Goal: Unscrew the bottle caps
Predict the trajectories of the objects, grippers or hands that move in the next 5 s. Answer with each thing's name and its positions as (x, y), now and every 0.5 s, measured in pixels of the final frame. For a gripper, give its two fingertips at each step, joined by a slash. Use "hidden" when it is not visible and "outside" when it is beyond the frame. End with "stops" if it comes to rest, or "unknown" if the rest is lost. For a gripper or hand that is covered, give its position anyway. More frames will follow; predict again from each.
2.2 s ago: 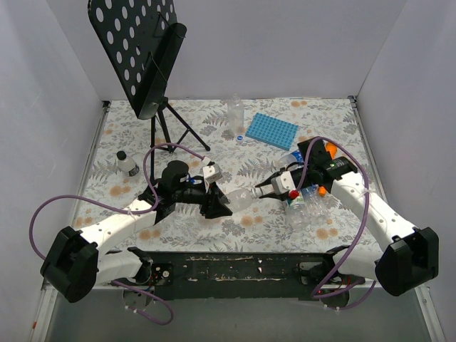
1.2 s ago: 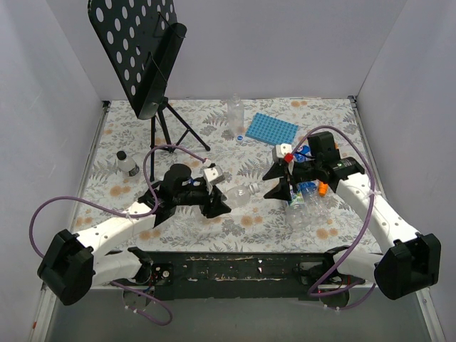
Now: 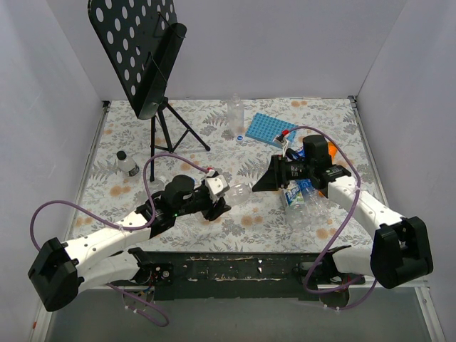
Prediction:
small clear plastic bottle: (232, 196) (232, 197) (237, 203) (238, 205) (236, 202) (235, 199) (235, 196) (233, 194) (233, 195) (235, 197) (236, 205)
white bottle cap: (253, 187) (254, 187) (258, 195) (259, 197) (257, 194) (255, 190) (255, 186) (254, 185) (254, 187) (256, 188) (256, 195)
robot's left gripper: (225, 196)/(231, 207) (226, 197)/(231, 208) (231, 209)/(233, 218) (229, 207)/(232, 216) (228, 205)/(231, 214) (227, 202)/(231, 212) (227, 196)/(232, 207) (225, 195)/(231, 205) (225, 195)/(231, 206) (227, 196)/(231, 206) (232, 210)/(232, 219)
robot's right gripper: (252, 188)/(256, 186) (253, 188)/(254, 187) (262, 203)/(259, 195) (260, 200)/(257, 192) (264, 206)/(258, 185) (276, 204)/(273, 181) (265, 194)/(262, 178) (253, 186)/(256, 178) (253, 183)/(253, 183) (255, 185)/(254, 180) (263, 181)/(261, 174)

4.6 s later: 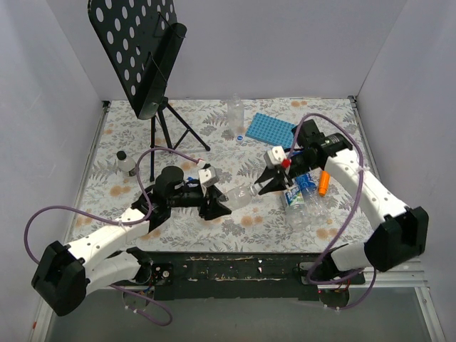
small clear plastic bottle: (236, 198) (236, 207) (212, 178) (213, 181) (214, 184) (215, 185) (221, 187) (233, 194) (236, 192) (240, 192) (237, 183)
white bottle cap: (256, 188) (256, 197) (256, 166) (252, 155) (252, 150) stops
robot's left gripper: (228, 200)/(231, 210) (230, 210)/(231, 219) (207, 181)/(214, 192) (207, 186)/(214, 196) (208, 187)/(214, 198) (209, 188)/(215, 199) (216, 188)/(221, 198) (230, 198)/(235, 207) (232, 198)/(237, 207) (236, 198)/(241, 206) (231, 193)/(240, 207)
robot's right gripper: (258, 191)/(255, 184) (262, 179)/(260, 172) (254, 166)/(256, 161) (250, 153)/(253, 150) (247, 154)/(258, 144) (259, 158)/(269, 138) (263, 199)/(260, 175) (261, 203)/(255, 181) (252, 207)/(245, 188) (245, 203)/(237, 187) (240, 196)/(236, 187)

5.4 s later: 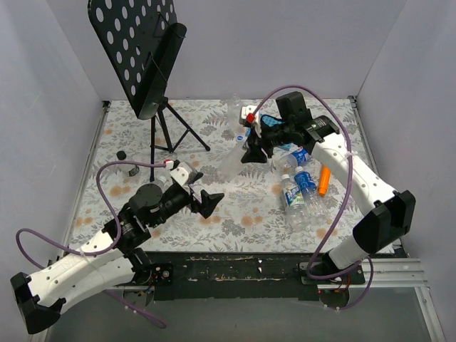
small clear plastic bottle: (234, 161) (232, 135) (235, 139) stops
robot's left gripper: (203, 174)/(224, 193) (192, 184)/(213, 202) (192, 183)/(213, 202) (191, 183)/(213, 201) (191, 183)/(213, 201) (190, 182)/(212, 201) (189, 182)/(211, 200) (190, 183)/(212, 201) (191, 186)/(213, 202) (196, 191)/(218, 202) (191, 189)/(215, 199)
robot's right gripper: (241, 159)/(242, 149) (235, 135)/(238, 126) (234, 135)/(238, 127) (232, 138)/(237, 126) (232, 139)/(239, 123) (233, 139)/(241, 122) (241, 139)/(249, 120) (255, 161)/(261, 139) (276, 174)/(285, 153) (282, 190)/(291, 169) (285, 189)/(294, 169)

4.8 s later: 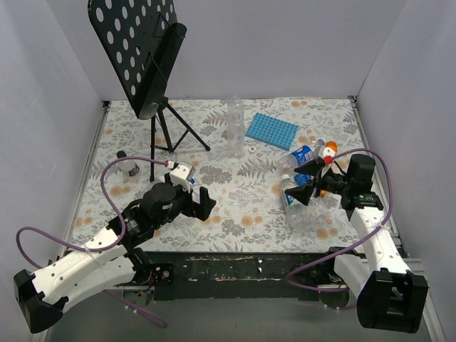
clear bottle with blue cap: (172, 199) (172, 199) (172, 199) (172, 199) (172, 199) (172, 199) (172, 199) (172, 199) (172, 199) (178, 203) (190, 206)
robot's left gripper: (192, 190)/(215, 200) (188, 188)/(213, 199) (184, 184)/(209, 195) (179, 178)/(204, 191) (176, 177)/(200, 191) (175, 176)/(199, 190) (172, 174)/(197, 186) (173, 181)/(196, 192) (168, 190)/(190, 201) (176, 194)/(188, 200) (189, 197)/(202, 202)

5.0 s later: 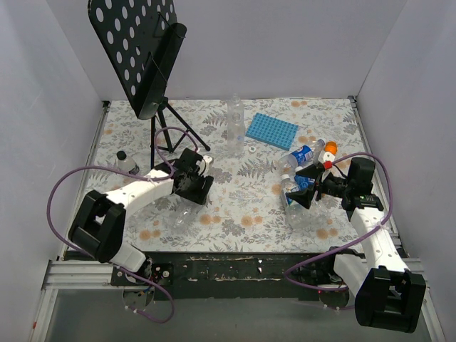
clear bottle with blue cap: (191, 206) (217, 202) (240, 192) (252, 187) (263, 185) (270, 181) (272, 179) (274, 186) (274, 194) (274, 200) (274, 200)
robot's left gripper: (191, 197)/(204, 202) (221, 190)/(232, 195) (243, 180)/(253, 186) (254, 174)/(264, 181) (266, 173)/(276, 180) (272, 166)/(283, 170) (272, 167)/(283, 170) (245, 159)/(263, 168) (244, 182)/(257, 194) (247, 184)/(255, 191) (251, 186)/(256, 190)
robot's right gripper: (286, 193)/(296, 173) (286, 193)/(295, 173) (282, 198)/(287, 177) (274, 203)/(276, 183) (267, 202)/(268, 186) (263, 198)/(265, 185) (263, 195)/(264, 190) (265, 196)/(266, 187) (267, 213)/(266, 203) stops

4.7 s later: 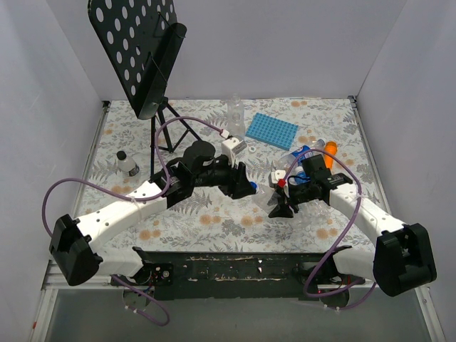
robot's left gripper: (249, 184)/(255, 190) (250, 186)/(255, 189) (247, 188)/(252, 185) (232, 185)/(252, 182) (217, 182)/(231, 207) (237, 183)/(244, 211) (249, 186)/(253, 204) (252, 189)/(254, 198) (251, 189)/(255, 194) (248, 191)/(254, 190) (235, 180)/(254, 188)

